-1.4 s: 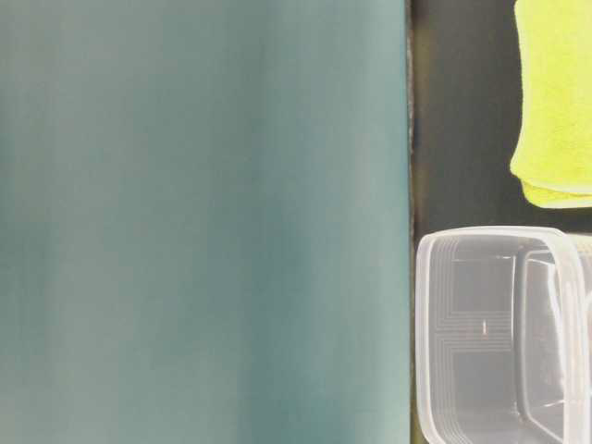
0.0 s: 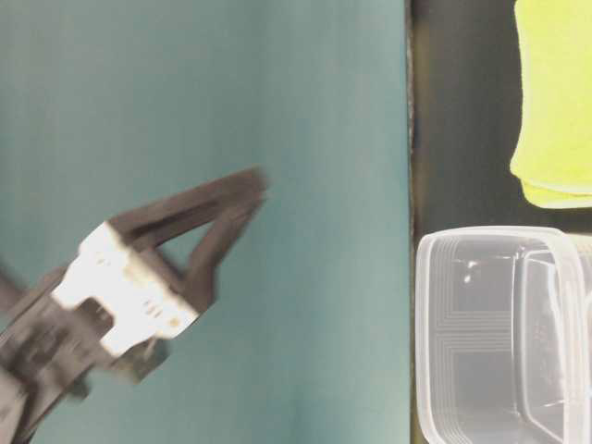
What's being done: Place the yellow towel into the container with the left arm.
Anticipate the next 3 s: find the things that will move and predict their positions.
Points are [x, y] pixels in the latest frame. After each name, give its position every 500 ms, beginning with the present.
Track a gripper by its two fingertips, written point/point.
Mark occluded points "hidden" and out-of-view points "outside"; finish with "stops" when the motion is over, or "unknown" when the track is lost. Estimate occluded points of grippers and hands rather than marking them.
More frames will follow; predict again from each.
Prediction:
yellow towel: [558, 102] [558, 102] [561, 107] [564, 114] [383, 223] [305, 303] [378, 337]
black robot gripper: [262, 173]/[265, 192] [474, 76]/[477, 92] [590, 39]/[590, 87] [589, 66]/[589, 82] [374, 207]/[374, 217] [276, 309]/[275, 316] [349, 354]/[351, 364]

